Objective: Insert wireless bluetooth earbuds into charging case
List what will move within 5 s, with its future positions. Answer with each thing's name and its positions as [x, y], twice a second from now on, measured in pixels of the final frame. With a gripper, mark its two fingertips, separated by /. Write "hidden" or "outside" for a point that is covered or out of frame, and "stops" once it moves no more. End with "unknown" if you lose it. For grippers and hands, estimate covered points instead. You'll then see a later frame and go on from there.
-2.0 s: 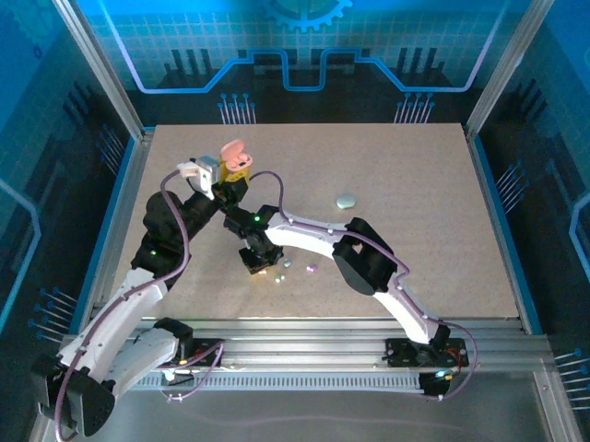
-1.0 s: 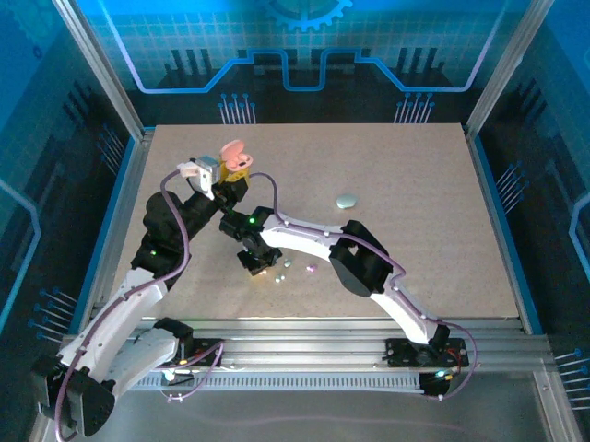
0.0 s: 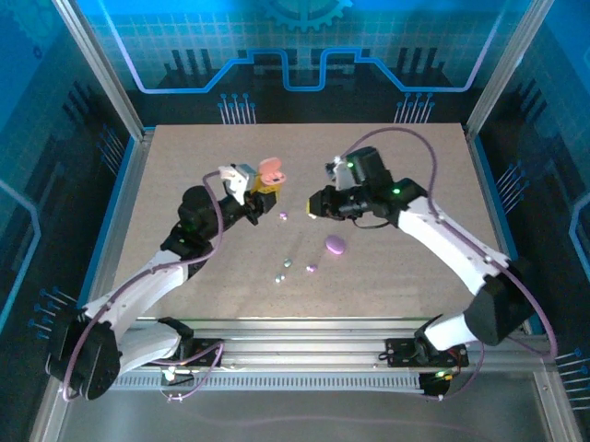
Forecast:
peach-pink charging case: [271, 173] [292, 182] [305, 188] stops
peach-pink earbud: [313, 215] [308, 203] [305, 195] hidden hidden hidden hidden hidden hidden hidden hidden
robot's left gripper: [268, 175]/[277, 183] [299, 184]/[307, 194] [304, 187]/[311, 197] stops
robot's right gripper: [307, 207]/[312, 209] [308, 189]/[312, 191] [295, 184]/[299, 186] [297, 184]/[302, 186] [294, 186]/[300, 187] [296, 186]/[304, 188] [299, 186]/[307, 187] [297, 188]/[306, 189] [299, 189]/[308, 190] [304, 185]/[312, 185] [298, 185]/[305, 185]

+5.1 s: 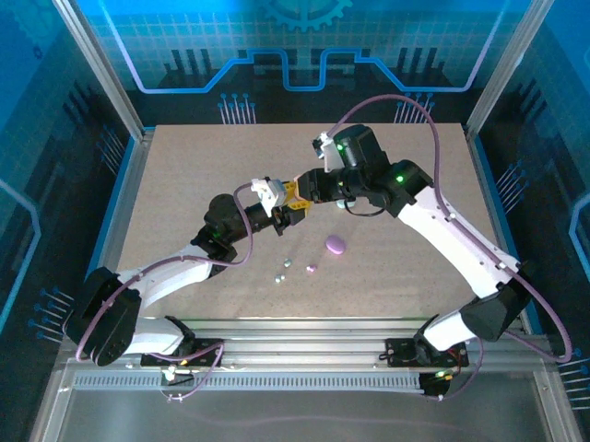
robot's left gripper: [304, 187]/[311, 198] [304, 188]/[311, 199] [307, 191]/[313, 203] [308, 197]/[314, 209] [309, 197]/[315, 209] [309, 197]/[315, 209] [309, 196]/[315, 207] [309, 194]/[314, 206] [307, 194]/[314, 208] [303, 191]/[313, 209] [291, 188]/[307, 209]
robot's right gripper: [298, 185]/[304, 185] [297, 189]/[305, 188] [320, 173]/[332, 174] [305, 175]/[320, 178] [310, 189]/[325, 192] [314, 194]/[327, 197] [310, 195]/[320, 200] [308, 196]/[313, 201] [309, 196]/[313, 200] [309, 195]/[312, 199] [315, 189]/[318, 194]

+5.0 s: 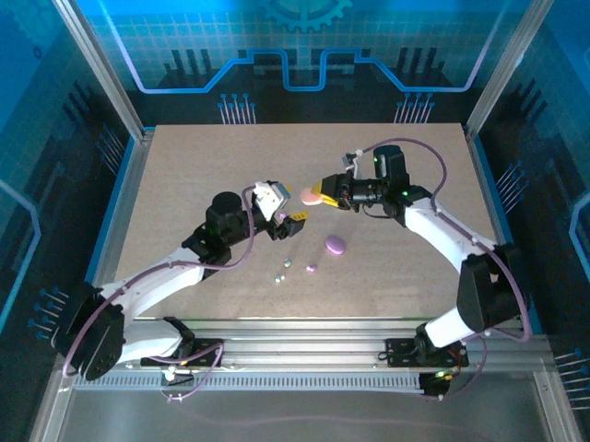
purple charging case: [336, 245] [336, 245] [336, 245] [336, 245] [336, 245] [336, 245] hidden hidden hidden [329, 212] [330, 206]
robot's left gripper: [291, 188]/[307, 210] [262, 180]/[288, 197] [253, 179]/[281, 194] [254, 180]/[282, 195] [254, 180]/[283, 195] [260, 184]/[288, 197] [264, 184]/[291, 196] [264, 183]/[291, 195] [262, 183]/[289, 193] [284, 174]/[303, 181] [317, 191]/[331, 201]
robot's right gripper: [315, 189]/[318, 194] [309, 193]/[313, 197] [306, 192]/[311, 196] [309, 194]/[320, 200] [322, 182]/[338, 186] [334, 232]/[356, 230] [327, 249]/[348, 240] [327, 252]/[341, 242] [330, 249]/[339, 243] [329, 219]/[337, 209] [328, 210]/[336, 199]

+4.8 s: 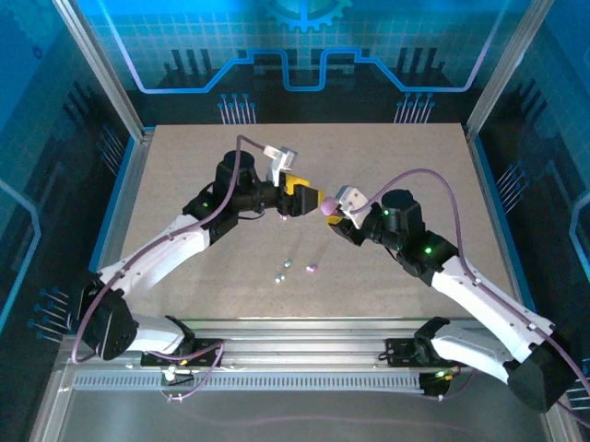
purple charging case: [330, 206] [330, 205] [331, 204] [329, 192] [327, 185] [326, 185] [320, 190] [317, 196] [316, 199] [316, 203] [315, 204]
robot's left gripper: [309, 183]/[324, 194] [322, 195]/[332, 203] [328, 196]/[332, 199] [321, 184]/[325, 184] [322, 179]/[325, 179] [322, 180]/[324, 179] [310, 179]/[321, 192] [308, 195]/[312, 219] [310, 197]/[314, 219] [313, 200]/[317, 220] [314, 200]/[317, 219]
robot's right gripper: [329, 213]/[337, 203] [327, 208]/[335, 197] [325, 209]/[340, 190] [331, 206]/[344, 185] [326, 194]/[337, 176] [326, 193]/[334, 178] [324, 195]/[328, 183] [322, 207]/[322, 196] [322, 210]/[322, 198] stops

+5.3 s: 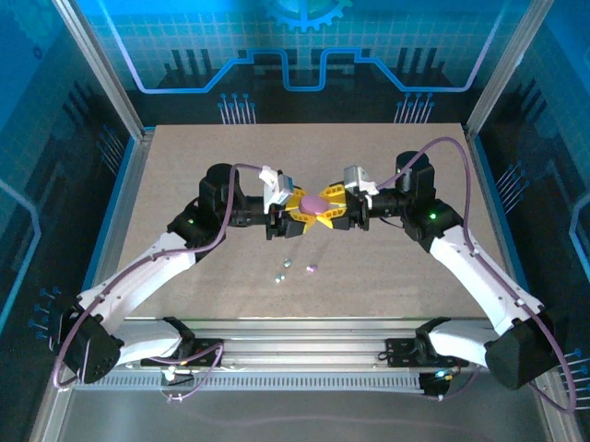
purple charging case: [314, 204] [314, 203] [315, 204] [315, 205] [314, 207] [313, 206] [314, 207] [302, 197] [286, 184] [277, 179] [275, 180]
robot's left gripper: [313, 201]/[316, 218] [314, 201]/[317, 217] [314, 200]/[317, 218] [314, 202]/[316, 216] [313, 204]/[315, 218] [311, 206]/[313, 219] [314, 210]/[316, 223] [310, 204]/[314, 216] [286, 186]/[292, 196] [274, 182]/[281, 193] [274, 183]/[282, 194]
robot's right gripper: [319, 212]/[319, 199] [319, 212]/[319, 199] [319, 213]/[320, 199] [319, 213]/[319, 199] [318, 216]/[319, 197] [318, 211]/[320, 194] [319, 198]/[323, 184] [323, 191]/[328, 173] [330, 184]/[339, 183] [302, 224]/[312, 224] [309, 262]/[323, 265]

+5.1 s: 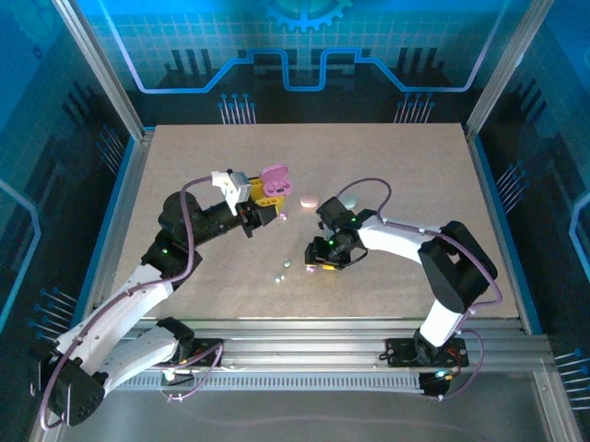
purple earbud: [312, 268] [310, 268] [308, 268] [303, 266] [299, 268] [295, 270] [292, 273] stops
robot's right gripper: [308, 262]/[322, 266] [305, 266]/[317, 270] [303, 263]/[313, 267] [297, 259]/[307, 262] [292, 260]/[304, 263] [290, 267]/[300, 267] [284, 272]/[293, 272] [282, 267]/[293, 267] [281, 269]/[291, 268] [282, 271]/[290, 269] [286, 271]/[292, 270]

